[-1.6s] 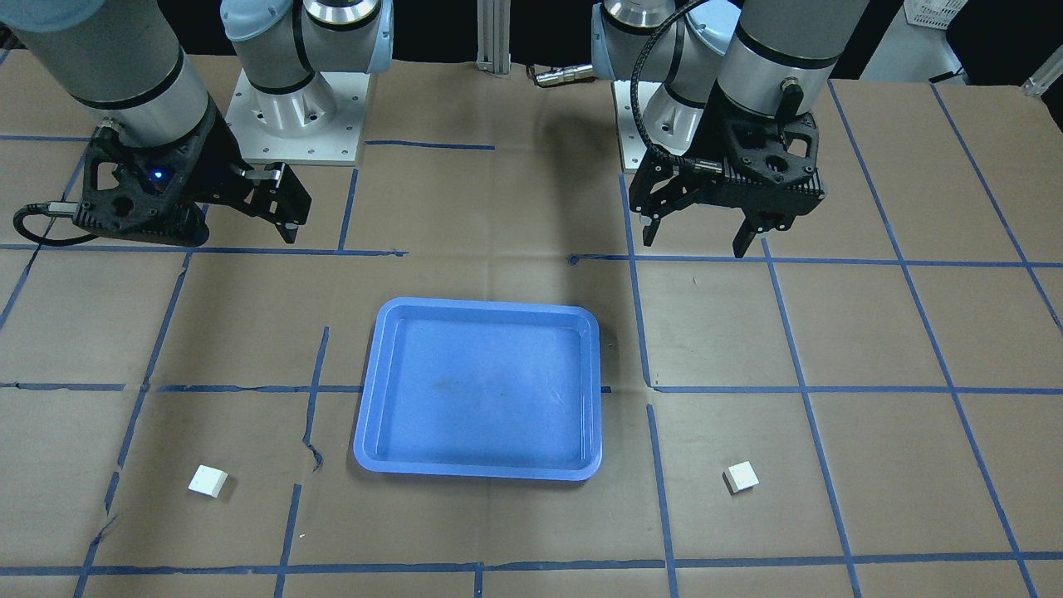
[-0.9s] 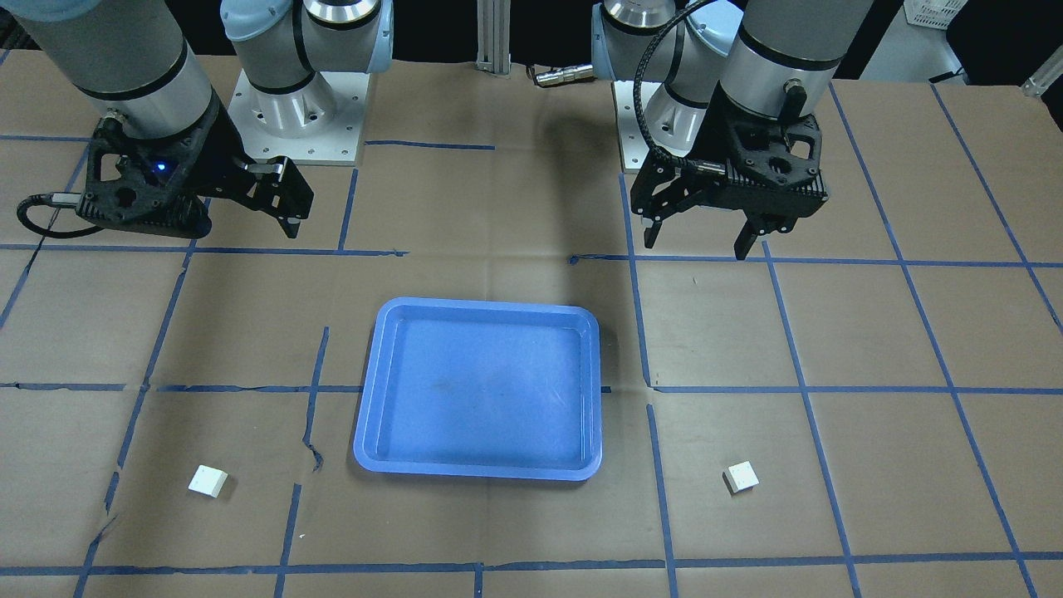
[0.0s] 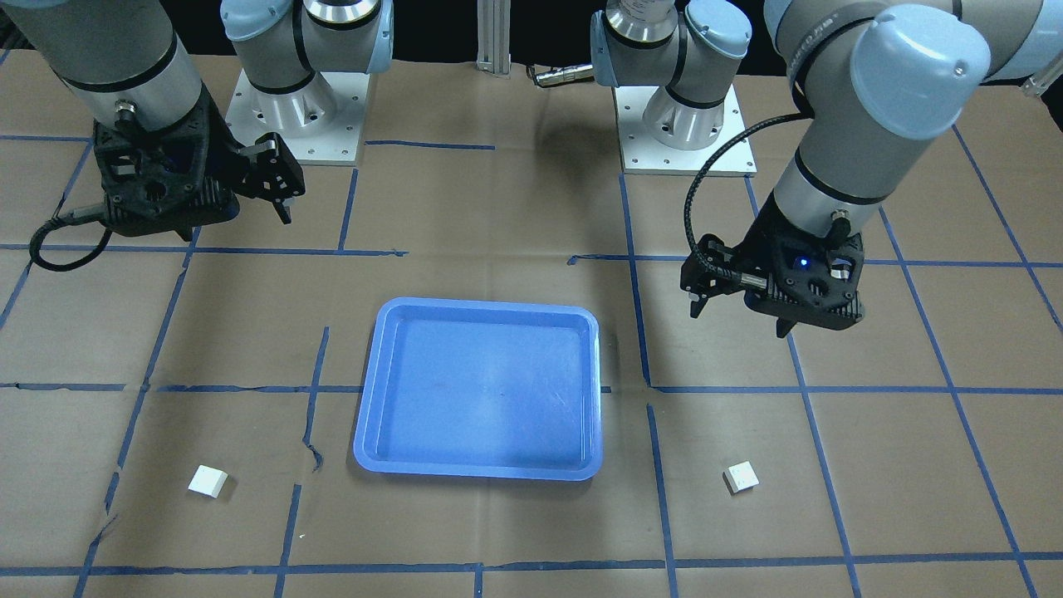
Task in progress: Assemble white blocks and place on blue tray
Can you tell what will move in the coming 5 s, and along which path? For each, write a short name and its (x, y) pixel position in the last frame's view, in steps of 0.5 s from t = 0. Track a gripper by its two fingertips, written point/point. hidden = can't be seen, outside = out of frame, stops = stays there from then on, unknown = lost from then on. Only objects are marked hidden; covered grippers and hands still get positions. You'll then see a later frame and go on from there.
small white block: (741, 477) (741, 477) (741, 477) (741, 477) (741, 477) (741, 477) (742, 481) (723, 475) (696, 465) (614, 426) (531, 387)
robot's left gripper: (774, 331)/(696, 312) (816, 407)/(748, 369) (826, 475)/(772, 421) (796, 499)/(756, 440) (780, 502)/(744, 444) (772, 506)/(739, 450) (763, 501)/(739, 459) (756, 492)/(743, 470) (710, 477)/(701, 453) (584, 429)/(584, 405) (514, 392)/(518, 371)
robot's right gripper: (285, 219)/(196, 235) (223, 220)/(147, 272) (92, 274)/(36, 348) (78, 355)/(45, 435) (151, 411)/(138, 485) (196, 440)/(183, 508) (214, 448)/(192, 516) (219, 449)/(194, 514) (220, 449)/(196, 512) (217, 465)/(201, 505) (209, 474)/(198, 500)

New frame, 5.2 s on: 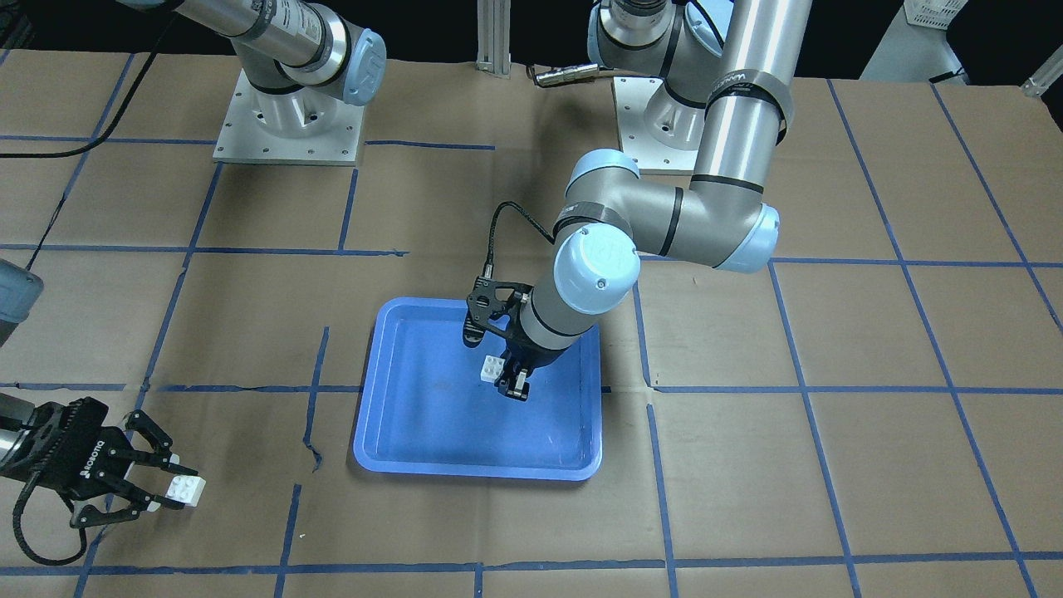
small white block: (186, 490) (219, 449) (253, 407) (282, 385) (310, 365) (348, 354) (396, 355) (445, 347) (451, 353) (456, 360) (462, 361)
robot's left gripper: (502, 384)/(506, 363) (500, 381)/(503, 361) (499, 383)/(502, 360) (503, 393)/(507, 340) (542, 362)/(538, 305) (592, 336)/(570, 280) (654, 293)/(602, 249) (741, 253)/(668, 230) (760, 232)/(682, 221) stops
robot's right gripper: (195, 477)/(183, 503) (190, 460)/(177, 488) (258, 398)/(250, 424) (281, 367)/(275, 393) (302, 351)/(297, 376) (350, 342)/(348, 366) (404, 344)/(401, 367) (452, 339)/(448, 361) (465, 346)/(459, 367) stops

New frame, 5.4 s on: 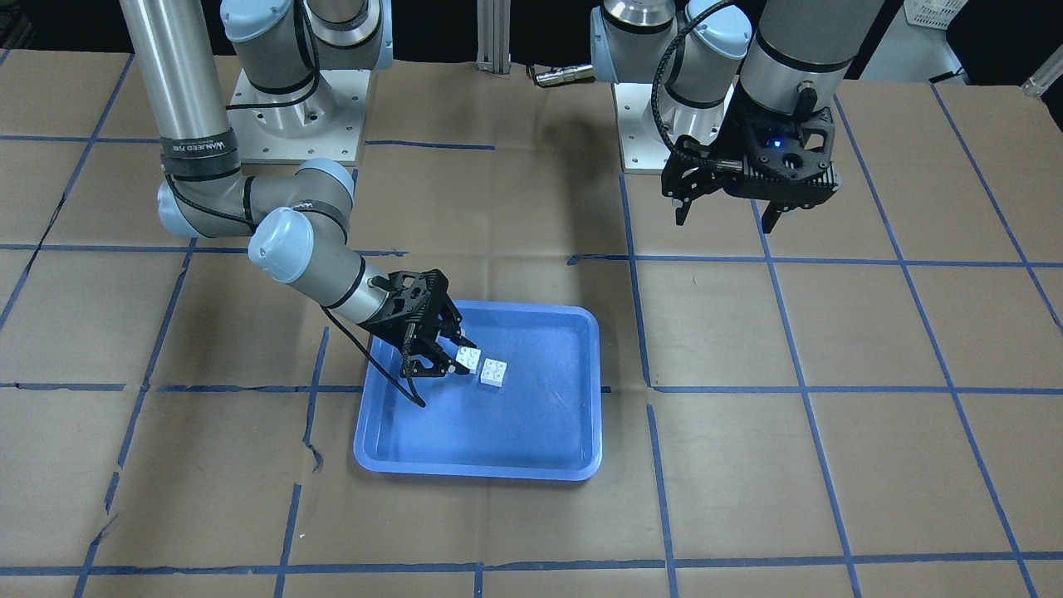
robot's right gripper: (472, 350)/(466, 371) (474, 351)/(468, 371) (476, 352)/(470, 373) (476, 356)/(470, 376) (476, 358)/(470, 378) (476, 359)/(470, 379) (477, 359)/(470, 379) (477, 360)/(470, 380) (478, 358)/(470, 383) (480, 344)/(463, 397) (472, 355)/(447, 411)

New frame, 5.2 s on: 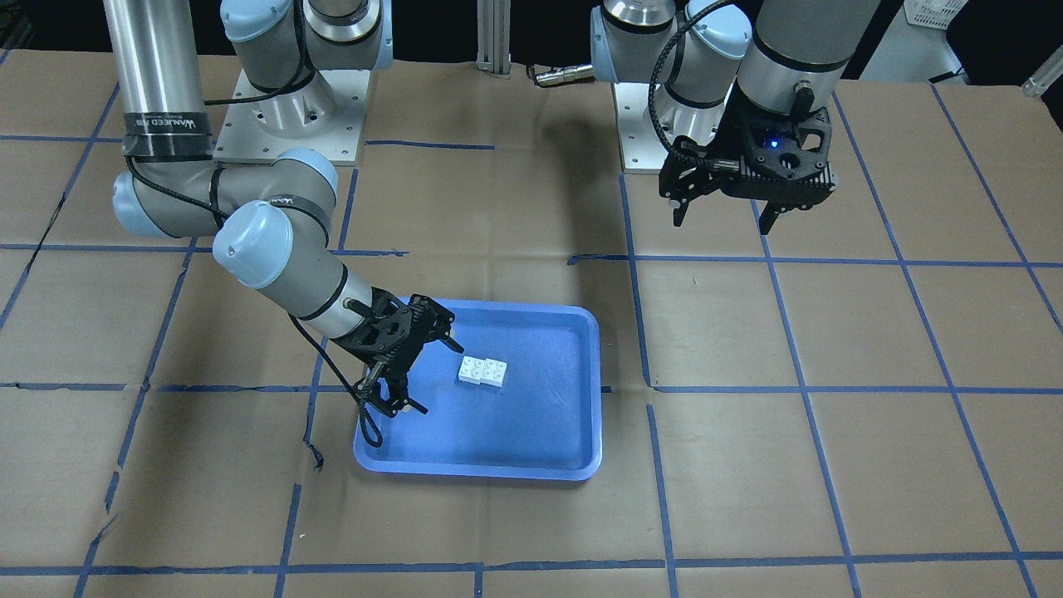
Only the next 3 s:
robot's right gripper: (460, 353)/(427, 408) (415, 352)/(360, 392) (376, 317)/(306, 333) (340, 288)/(259, 295) (275, 267)/(186, 261) (276, 253)/(188, 245) (278, 251)/(190, 243)

